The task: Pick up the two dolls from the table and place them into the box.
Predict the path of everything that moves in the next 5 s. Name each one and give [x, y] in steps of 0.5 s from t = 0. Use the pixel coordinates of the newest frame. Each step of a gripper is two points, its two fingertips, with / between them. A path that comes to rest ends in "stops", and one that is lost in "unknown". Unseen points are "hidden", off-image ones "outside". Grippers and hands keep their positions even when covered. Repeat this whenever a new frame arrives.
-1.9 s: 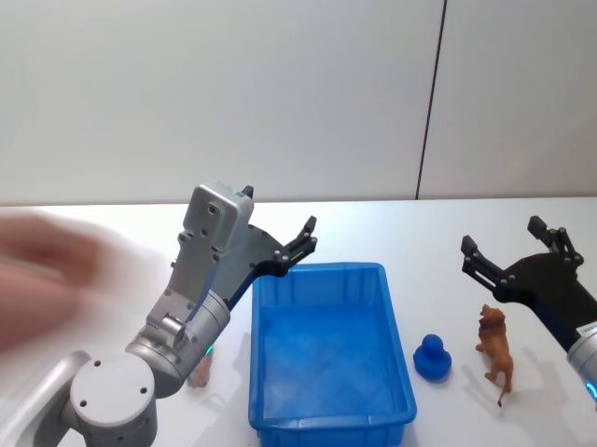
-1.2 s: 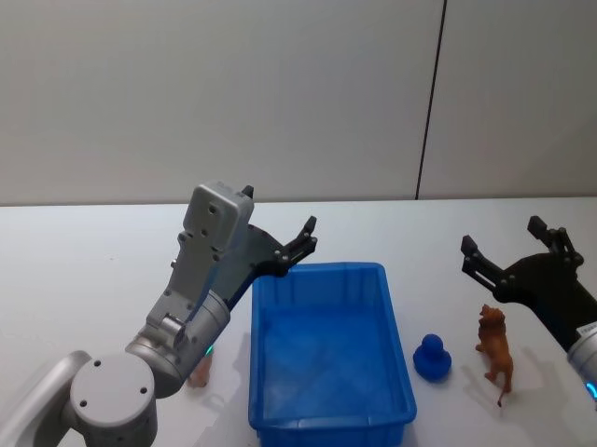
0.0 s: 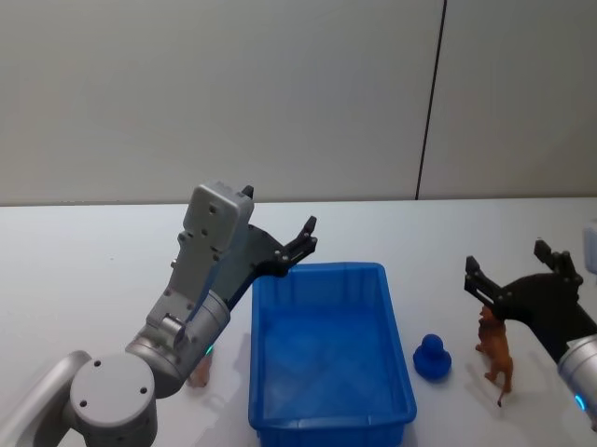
brown toy lion: [495, 347] [495, 347] [495, 347] [495, 347] [496, 346] [493, 319] [466, 277] [403, 262] [354, 366] [353, 375] [353, 375]
robot's right gripper: [471, 266]/[535, 250] [481, 294]/[544, 281] [481, 332]/[540, 319] [480, 358]/[528, 348] [488, 362]/[509, 357] [487, 338]/[504, 334] [462, 299]/[479, 293] [402, 285]/[418, 277] [321, 306]/[351, 284] [308, 312]/[358, 277] [359, 299]/[414, 270]

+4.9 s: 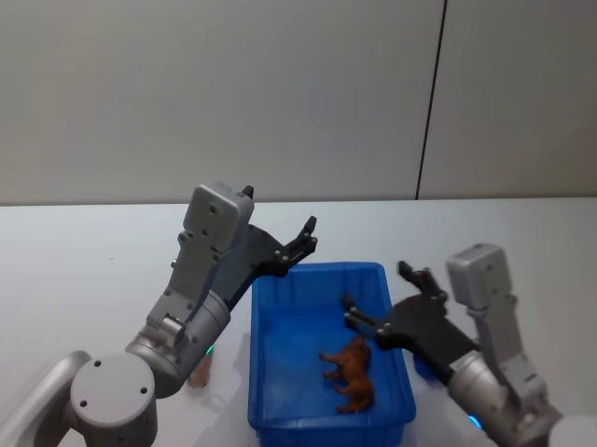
blue toy duck: [432, 359] [432, 359] [432, 359] [432, 359] [432, 358] [431, 357] [429, 339] [418, 307] [383, 285] [331, 318] [293, 335]
robot's right gripper: [343, 301]/[397, 270] [402, 305]/[459, 280] [414, 330]/[469, 308] [422, 342]/[475, 321] [415, 341]/[461, 323] [412, 343]/[436, 333] [414, 335]/[425, 331] [412, 290]/[421, 286] [370, 270]/[377, 266] [318, 297]/[334, 285] [314, 299]/[352, 272]

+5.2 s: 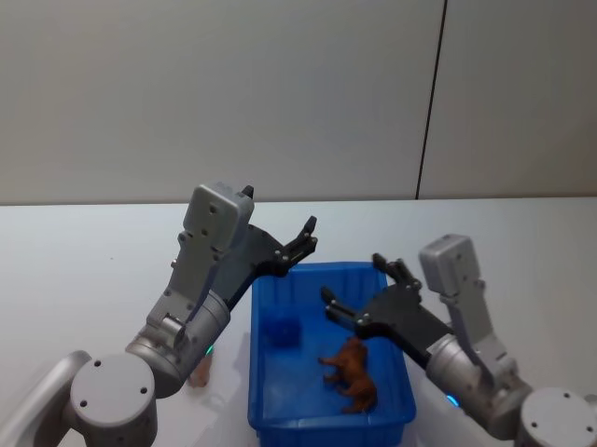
pink toy pig: [198, 351] [198, 351] [198, 351] [198, 351] [198, 351] [198, 351] [198, 351] [198, 351] [196, 349] [190, 345] [196, 314]
robot's left gripper: [250, 188]/[310, 218] [250, 188]/[310, 218] [244, 192]/[304, 221] [216, 210]/[276, 232] [191, 247]/[249, 262] [170, 294]/[227, 306] [162, 319]/[219, 330] [162, 330]/[217, 342] [169, 338]/[211, 348] [181, 341]/[201, 346] [187, 308]/[208, 315]
robot's right gripper: [327, 293]/[375, 262] [377, 285]/[433, 258] [405, 286]/[463, 262] [413, 286]/[472, 264] stops

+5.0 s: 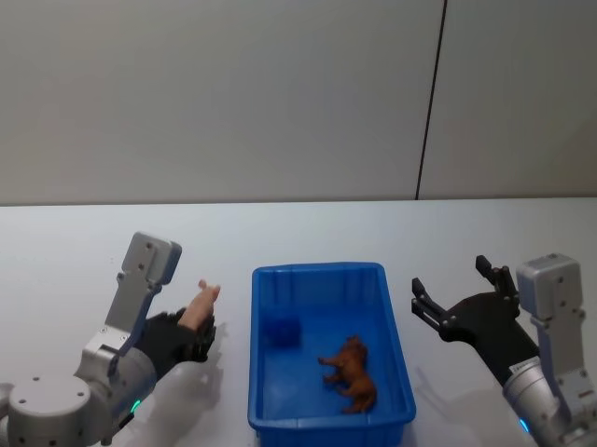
pink toy pig: [196, 314] [224, 274] [268, 260] [317, 344] stops
robot's left gripper: [187, 308]/[208, 315] [216, 270]/[237, 279] [262, 254]/[282, 266] [300, 255]/[337, 287] [320, 258]/[359, 299] [326, 260]/[364, 301] stops

